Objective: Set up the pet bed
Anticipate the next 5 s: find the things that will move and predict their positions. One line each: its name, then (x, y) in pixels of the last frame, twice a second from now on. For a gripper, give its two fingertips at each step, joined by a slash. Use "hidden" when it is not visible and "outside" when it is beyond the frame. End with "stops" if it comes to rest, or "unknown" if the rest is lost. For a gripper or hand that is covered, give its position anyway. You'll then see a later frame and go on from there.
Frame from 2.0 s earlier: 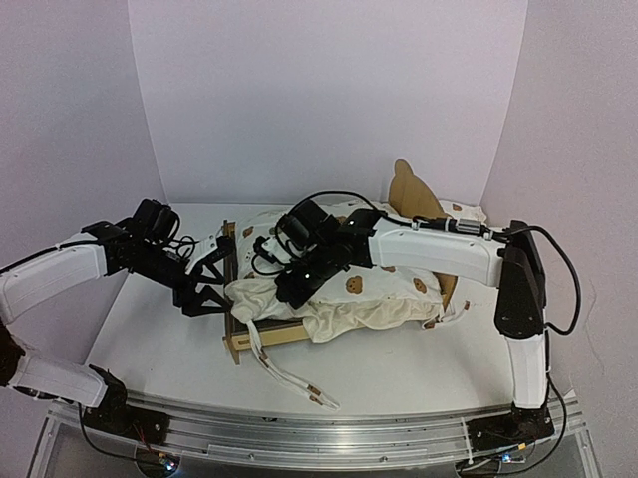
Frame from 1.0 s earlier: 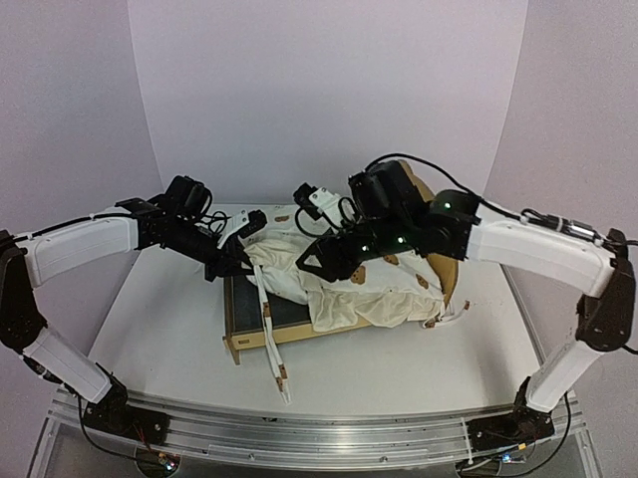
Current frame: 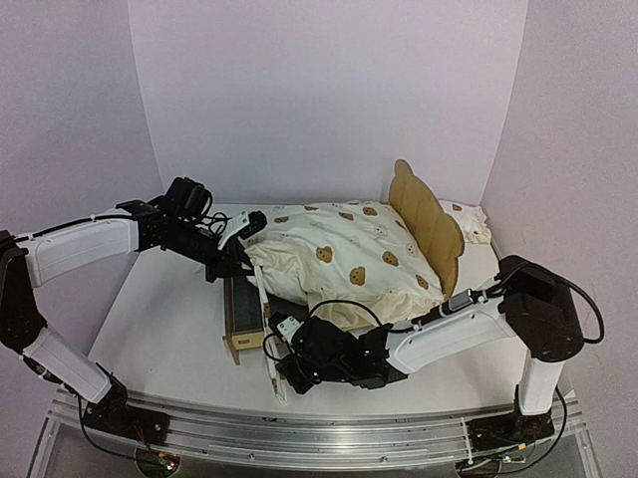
robot's left gripper: (259, 270)/(259, 271) (256, 270)/(256, 271) (251, 272)/(251, 272) (250, 273)/(250, 274) (252, 283)/(252, 283) (253, 284)/(253, 284) (253, 285)/(253, 285) (251, 288)/(251, 288) (236, 305)/(234, 325) (216, 288)/(212, 325) (259, 344)/(249, 373)
robot's right gripper: (278, 368)/(288, 360) (287, 359)/(287, 359) (278, 292)/(279, 292) (286, 316)/(286, 316) (294, 323)/(306, 310) (310, 374)/(321, 359) (300, 352)/(317, 338) (310, 348)/(310, 348) (310, 410)/(310, 410) (278, 397)/(278, 397) (262, 384)/(262, 384)

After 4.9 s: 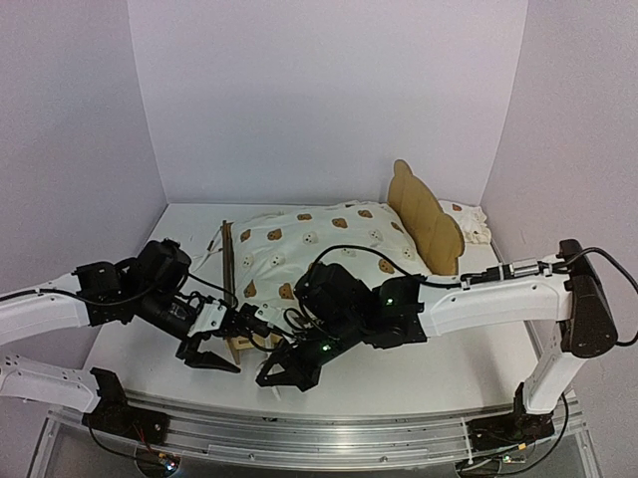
robot's left gripper: (249, 336)/(239, 369) (268, 348)/(261, 370) (269, 350)/(264, 375) (275, 353)/(272, 366) (274, 355)/(274, 355) (266, 346)/(266, 346) (235, 360)/(235, 360) (235, 352)/(235, 352) (238, 356)/(238, 356) (262, 350)/(262, 350) (255, 349)/(255, 349)
robot's right gripper: (259, 382)/(260, 381) (265, 381)/(265, 380) (271, 371)/(271, 371) (270, 371)/(271, 371) (272, 367)/(272, 366) (274, 360)/(281, 354) (262, 350)/(275, 342) (258, 343)/(267, 340) (264, 348)/(264, 348) (261, 353)/(261, 352) (279, 336)/(279, 335)

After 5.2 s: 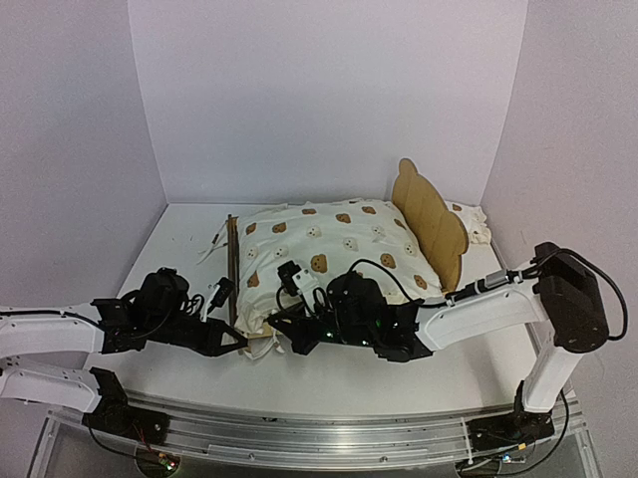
robot's left gripper: (245, 343)/(245, 343) (244, 357)/(244, 357) (248, 363)/(248, 363) (248, 362)/(248, 362) (244, 355)/(244, 355) (241, 352)/(241, 352) (241, 351)/(241, 351) (241, 352)/(241, 352) (243, 350)/(243, 350) (246, 351)/(246, 351) (258, 357)/(258, 357)
robot's right gripper: (271, 320)/(271, 320) (250, 312)/(250, 311) (238, 305)/(239, 305) (235, 310)/(235, 310) (265, 336)/(270, 334) (281, 355)/(298, 345) (304, 376)/(322, 361) (294, 348)/(305, 345) (251, 367)/(257, 365) (279, 365)/(288, 362) (271, 356)/(284, 348)

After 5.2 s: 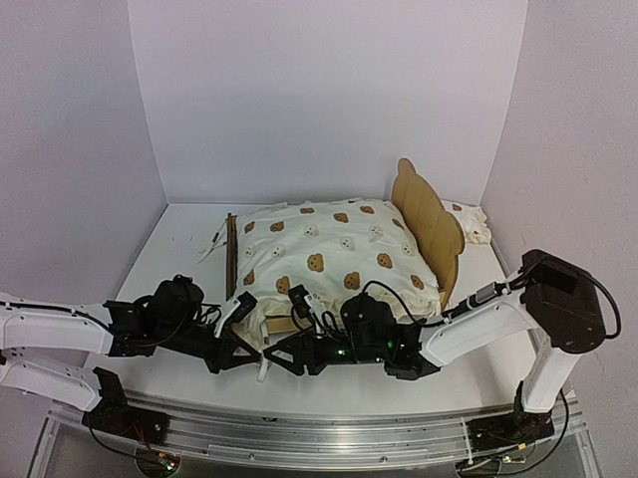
robot's left gripper: (258, 357)/(258, 357) (260, 356)/(260, 356) (260, 347)/(265, 353) (252, 346)/(261, 350) (251, 340)/(260, 343) (257, 336)/(262, 338) (258, 338)/(258, 338) (256, 343)/(256, 343) (254, 329)/(261, 340) (243, 330)/(234, 374) (215, 336)/(209, 357)
robot's right gripper: (266, 352)/(279, 345) (273, 340)/(274, 340) (285, 350)/(286, 350) (279, 348)/(279, 347) (276, 350)/(277, 350) (276, 352)/(277, 352) (272, 339)/(273, 339) (246, 340)/(247, 339) (239, 346)/(239, 346) (234, 344)/(234, 343) (233, 343)/(233, 343)

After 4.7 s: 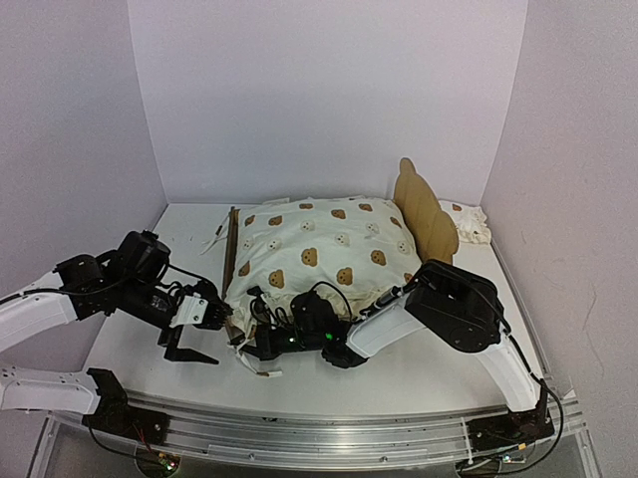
robot's left gripper: (231, 316)/(218, 363) (217, 334)/(213, 357) (230, 325)/(227, 343) (229, 334)/(225, 352) (229, 336)/(229, 336) (229, 330)/(227, 341) (235, 331)/(232, 344) (236, 335)/(236, 335) (232, 340)/(232, 340) stops
robot's right gripper: (234, 343)/(234, 343) (233, 343)/(233, 343) (233, 343)/(234, 343) (234, 340)/(234, 340) (234, 341)/(234, 341) (244, 343)/(245, 343) (241, 335)/(241, 334) (241, 336)/(242, 336) (267, 353)/(281, 347) (250, 374)/(263, 353) (247, 365)/(257, 345)

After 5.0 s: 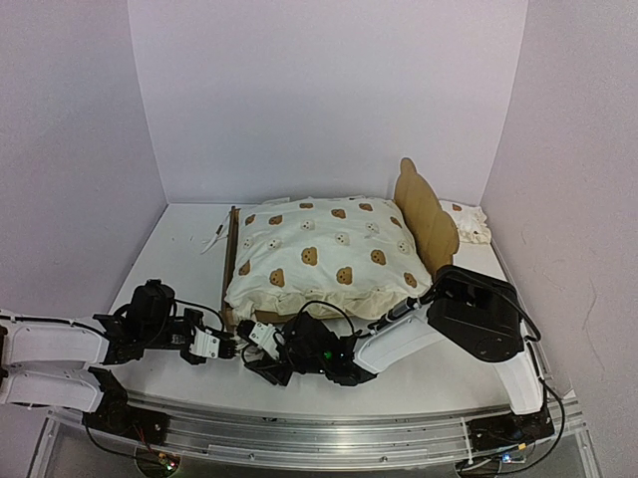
robot's left gripper: (231, 337)/(231, 337) (231, 337)/(231, 337) (223, 327)/(223, 327) (182, 326)/(182, 326) (184, 325)/(184, 325) (181, 312)/(181, 336) (194, 250)/(198, 280) (294, 276)/(291, 310) (318, 292)/(319, 323) (313, 288)/(315, 318) (309, 276)/(315, 306)
robot's right gripper: (247, 365)/(257, 345) (245, 363)/(253, 347) (277, 354)/(277, 354) (304, 287)/(304, 286) (315, 294)/(315, 294) (236, 386)/(247, 364) (340, 308)/(366, 295) (430, 326)/(450, 318) (422, 329)/(439, 320) (419, 319)/(430, 312) (424, 301)/(425, 300)

